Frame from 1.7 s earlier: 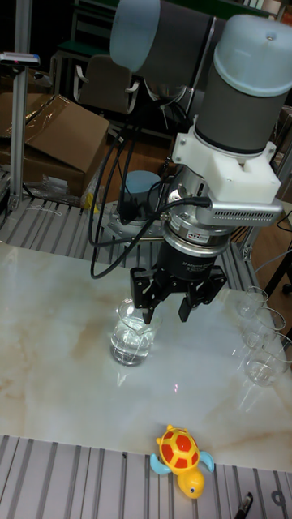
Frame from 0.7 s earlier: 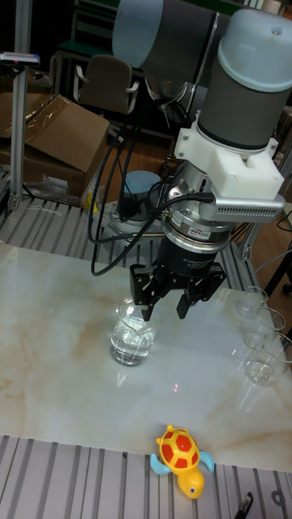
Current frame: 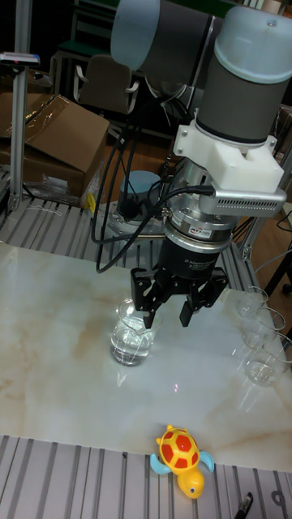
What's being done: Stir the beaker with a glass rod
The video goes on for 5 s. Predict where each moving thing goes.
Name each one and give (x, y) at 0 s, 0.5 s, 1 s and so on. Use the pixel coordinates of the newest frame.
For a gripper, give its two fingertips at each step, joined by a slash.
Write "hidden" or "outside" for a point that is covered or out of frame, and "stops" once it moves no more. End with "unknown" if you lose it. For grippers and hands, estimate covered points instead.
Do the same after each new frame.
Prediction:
black two-finger gripper: (149, 327)/(184, 325) (148, 329)/(182, 327) (148, 332)/(179, 329) (148, 332)/(177, 329) (149, 332)/(176, 330) (150, 331)/(174, 329) (151, 330)/(173, 329) stops

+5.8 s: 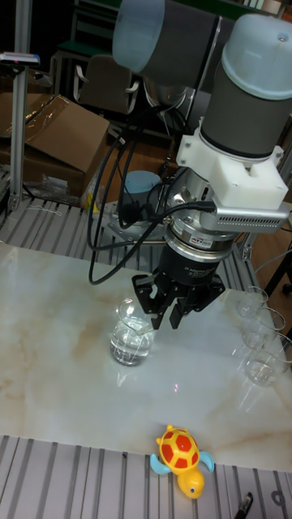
black two-finger gripper: (156, 328)/(174, 327) (158, 329)/(176, 328) (161, 329)/(177, 329) (162, 329)/(178, 329) (162, 328)/(177, 327) (162, 327)/(177, 327) (163, 327)/(176, 327) (163, 327)/(174, 327) stops

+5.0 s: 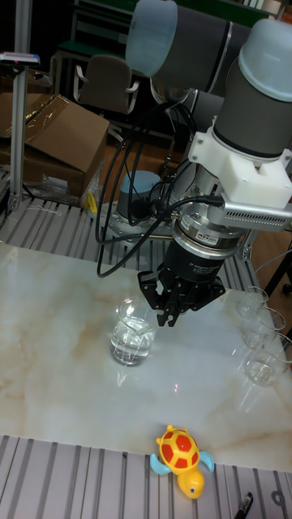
clear glass rod: (145, 331) (145, 331) (145, 330) (145, 330) (145, 330) (146, 329) (146, 329) (146, 329) (147, 329) (148, 327) (150, 324)
black two-finger gripper: (161, 325)/(171, 326) (161, 325)/(171, 326) (162, 325)/(171, 326) (163, 325)/(172, 325) (163, 324)/(172, 325) (163, 324)/(172, 324) (163, 323)/(172, 324) (162, 322)/(172, 323) (163, 321)/(173, 322) (164, 319)/(174, 319) (165, 314)/(174, 315)

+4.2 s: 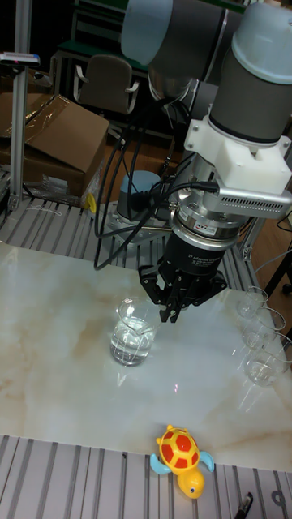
clear glass rod: (147, 328) (149, 325) (150, 323) (152, 320) (149, 317) (149, 316) (151, 317) (153, 317) (154, 316) (155, 316) (153, 317)
black two-finger gripper: (164, 321)/(173, 322) (165, 317)/(174, 317) (165, 313)/(175, 313) (165, 309)/(175, 309) (161, 306)/(170, 306) (159, 304)/(169, 305) (162, 305)/(171, 305) stops

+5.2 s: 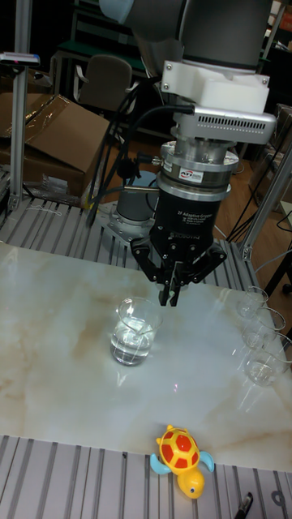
black two-finger gripper: (163, 305)/(173, 306) (164, 301)/(174, 302) (165, 298)/(175, 298) (166, 297)/(175, 298) (166, 298)/(176, 299) (166, 299)/(176, 299) (166, 298)/(175, 298) (165, 297)/(174, 298) (165, 297)/(174, 297) (167, 297)/(177, 297) (170, 297)/(179, 297)

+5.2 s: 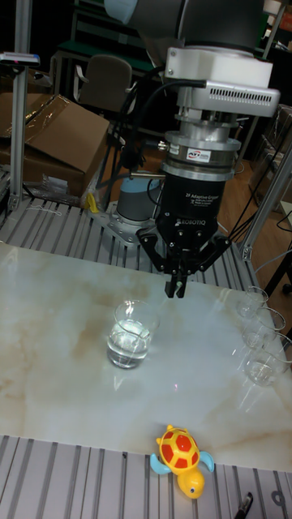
clear glass rod: (156, 314) (153, 310) (159, 307) (163, 309) (165, 309) (166, 307) (167, 307) (168, 308) (169, 308) (166, 306) (163, 305)
glass beaker with water: (132, 335) (138, 339) stops
black two-finger gripper: (171, 297)/(180, 297) (167, 293)/(177, 293) (172, 290)/(182, 290) (175, 291)/(185, 291) (177, 291)/(187, 291) (179, 289)/(188, 289) (180, 289)/(189, 288) (180, 289)/(190, 289) (181, 289)/(191, 289) (178, 286)/(187, 285) (176, 285)/(186, 284)

